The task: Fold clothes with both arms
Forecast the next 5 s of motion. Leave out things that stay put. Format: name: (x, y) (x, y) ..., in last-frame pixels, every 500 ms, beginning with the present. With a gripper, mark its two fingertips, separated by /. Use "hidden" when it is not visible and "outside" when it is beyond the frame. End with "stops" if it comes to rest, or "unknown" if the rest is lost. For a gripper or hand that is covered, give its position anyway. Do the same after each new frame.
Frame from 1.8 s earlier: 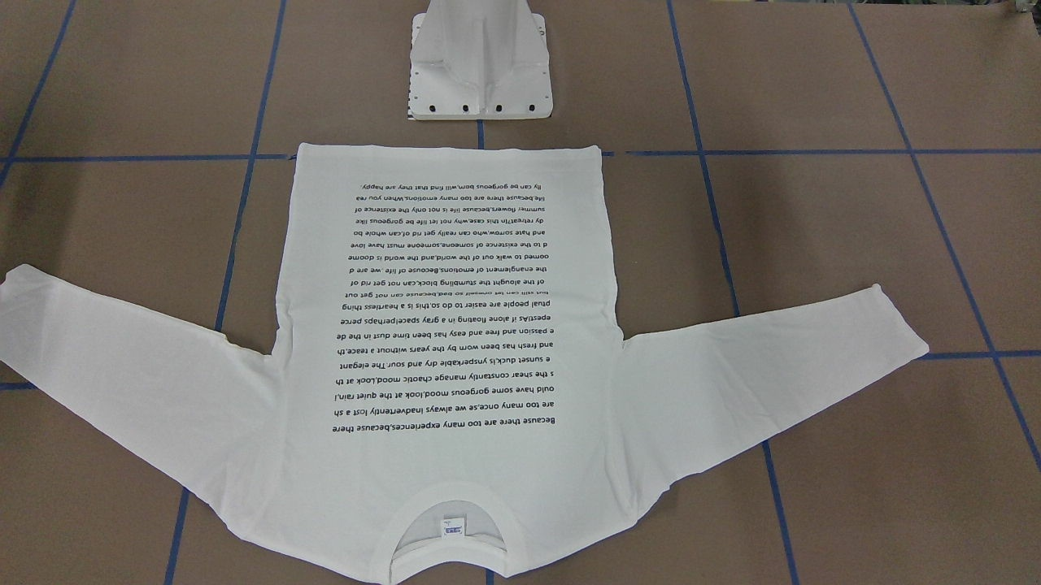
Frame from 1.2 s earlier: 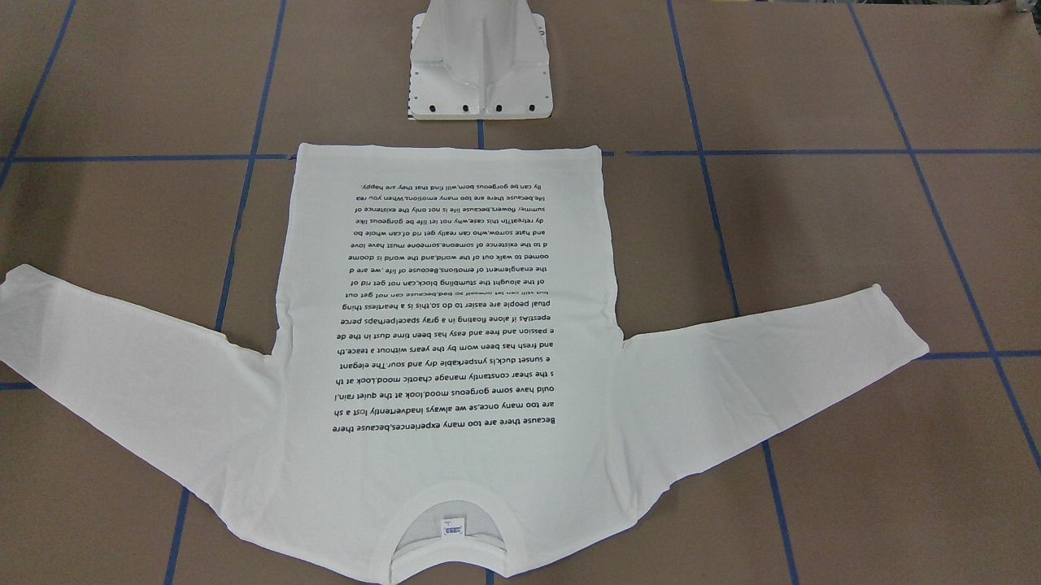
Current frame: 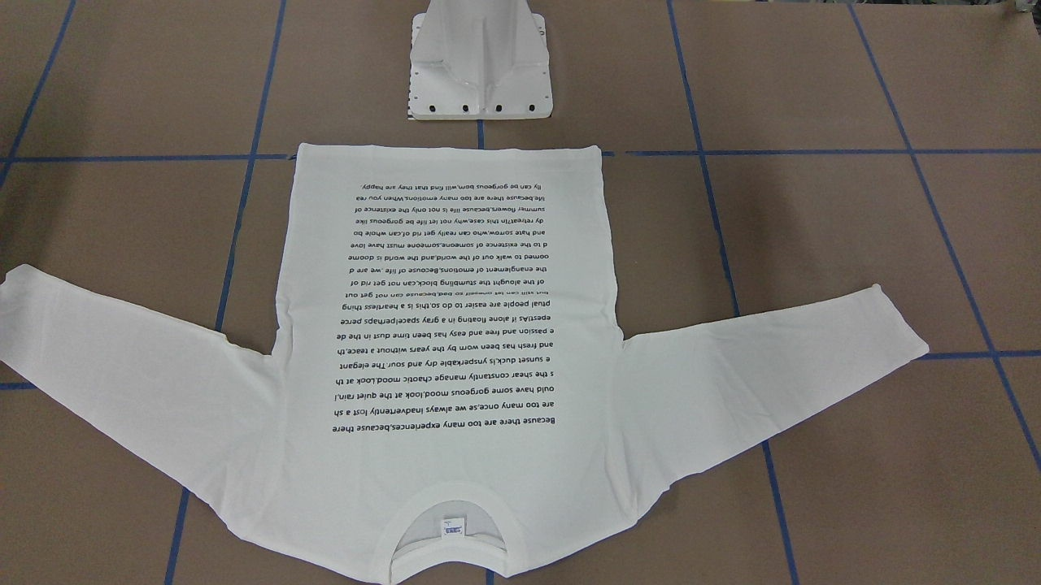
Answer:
robot's right gripper: outside outside outside outside outside (6, 310)/outside (7, 311)/outside (5, 312)/outside (2, 312)/(0, 313) (26, 311)/(25, 312) (162, 337)/(161, 337)

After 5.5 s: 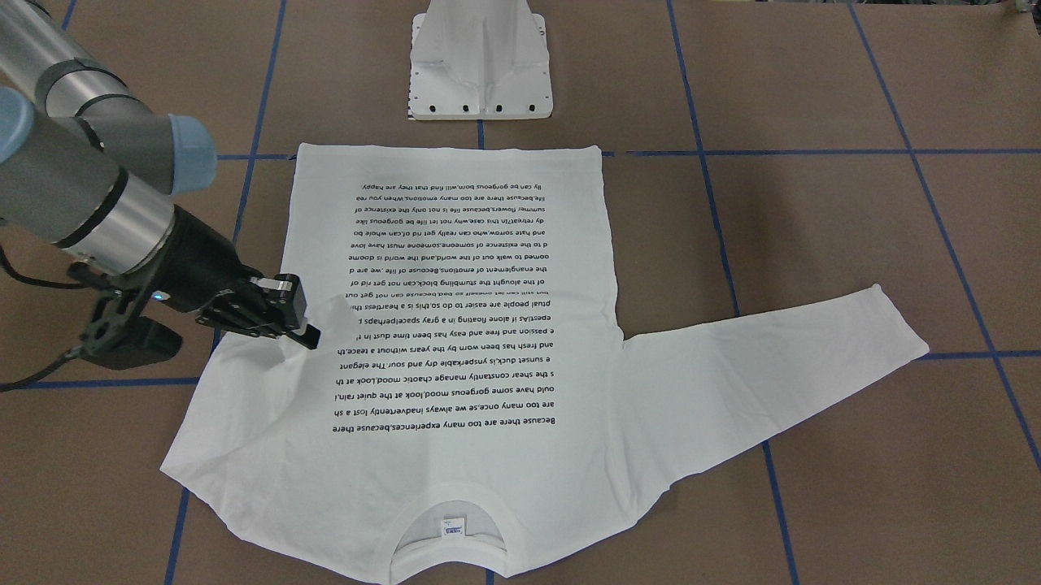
robot's left gripper: outside outside outside outside outside outside/(1039, 302) (995, 303)/(942, 303) (957, 311)/(906, 313) (947, 328)/(897, 329) (942, 333)/(892, 334) (939, 333)/(889, 334)
robot's right gripper: (389, 335)/(387, 336) (510, 316)/(508, 317) (547, 364)/(545, 364) (607, 374)/(588, 378) (647, 361)/(581, 375) (573, 358)/(507, 366) (421, 347)/(350, 344) (199, 336)/(115, 341) (90, 326)/(1, 336) (82, 316)/outside (83, 316)/outside

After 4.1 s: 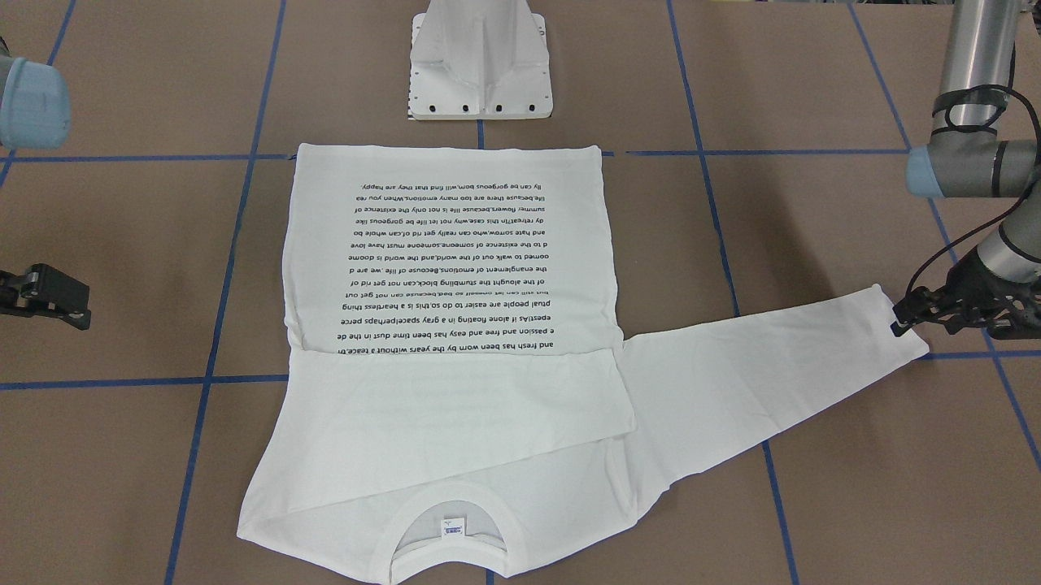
robot's left gripper: (945, 331)/(895, 332) (940, 333)/(890, 334) (939, 333)/(890, 335) (936, 335)/(893, 337) (934, 335)/(891, 336) (930, 336)/(891, 337) (926, 336)/(893, 337) (914, 338)/(900, 338) (901, 339)/(899, 339) (880, 334)/(878, 334) (790, 355)/(788, 355)
robot's right gripper: (84, 322)/outside (82, 316)/outside (83, 316)/outside (83, 316)/outside (83, 316)/outside (83, 317)/outside (81, 317)/outside (80, 317)/outside (77, 318)/outside (72, 315)/outside (55, 299)/outside

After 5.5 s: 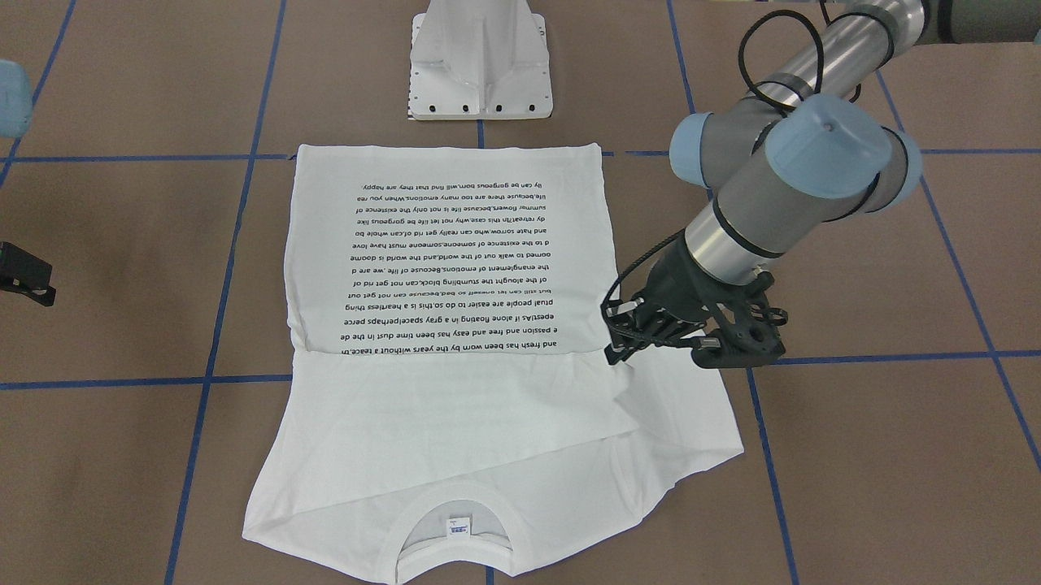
robot's left gripper: (611, 359)/(609, 359) (438, 302)/(435, 301) (363, 249)/(360, 249) (361, 314)/(359, 313) (353, 307)/(350, 306) (347, 298)/(337, 296) (364, 299)/(314, 291) (427, 297)/(367, 286) (535, 253)/(478, 239) (629, 214)/(571, 196) (653, 214)/(595, 197)
robot's right gripper: (48, 299)/outside (49, 299)/outside (50, 300)/outside (50, 301)/outside (51, 305)/outside (55, 304)/outside (58, 303)/outside (93, 289)/(20, 294) (198, 252)/(137, 253) (284, 199)/(231, 196) (328, 166)/(278, 164)

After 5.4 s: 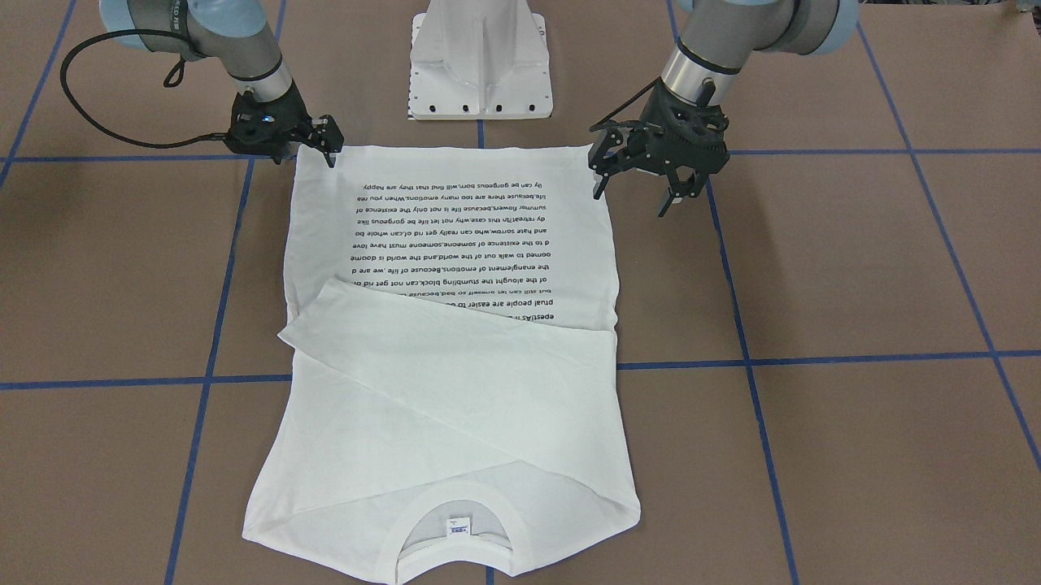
robot's left gripper: (656, 215)/(598, 198) (657, 216)/(599, 199) (658, 216)/(600, 200) (658, 217)/(600, 200) (658, 217)/(601, 201) (659, 219)/(602, 203) (663, 223)/(606, 210) (656, 194)/(605, 190) (615, 151)/(569, 152) (609, 145)/(564, 148) (614, 150)/(571, 155)
robot's right gripper: (331, 166)/(282, 163) (331, 166)/(283, 162) (332, 160)/(283, 156) (328, 160)/(289, 156) (325, 160)/(294, 157) (318, 155)/(308, 154) (326, 148)/(323, 148) (342, 153)/(340, 153) (353, 156)/(351, 156) stops

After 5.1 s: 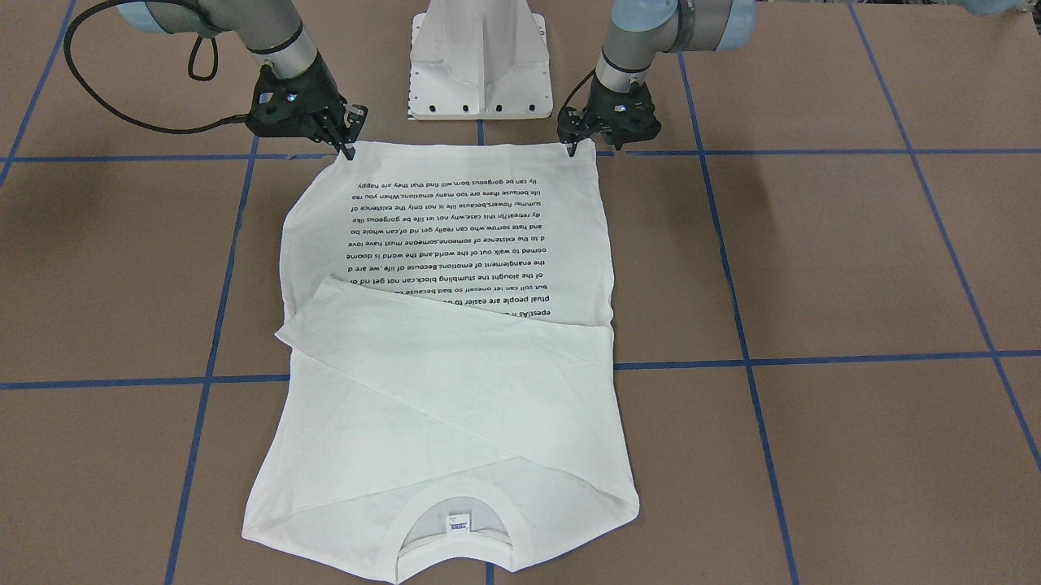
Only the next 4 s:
white long-sleeve shirt with black text: (446, 356) (446, 356) (446, 356) (446, 356) (449, 339) (456, 298) (464, 257) (469, 241) (470, 271)
robot's left gripper: (614, 150)/(571, 155) (608, 151)/(574, 155) (597, 150)/(571, 154) (580, 152)/(578, 152) (572, 133)/(570, 133) (587, 96)/(585, 96) (590, 21)/(588, 21) (595, 27)/(594, 27) (624, 95)/(623, 95)
robot's right gripper: (351, 158)/(349, 158) (349, 159)/(347, 159) (345, 160)/(342, 160) (343, 161)/(341, 161) (341, 149)/(339, 149) (331, 81)/(329, 81) (335, 19)/(333, 19) (326, 51)/(324, 51) (304, 130)/(302, 130)

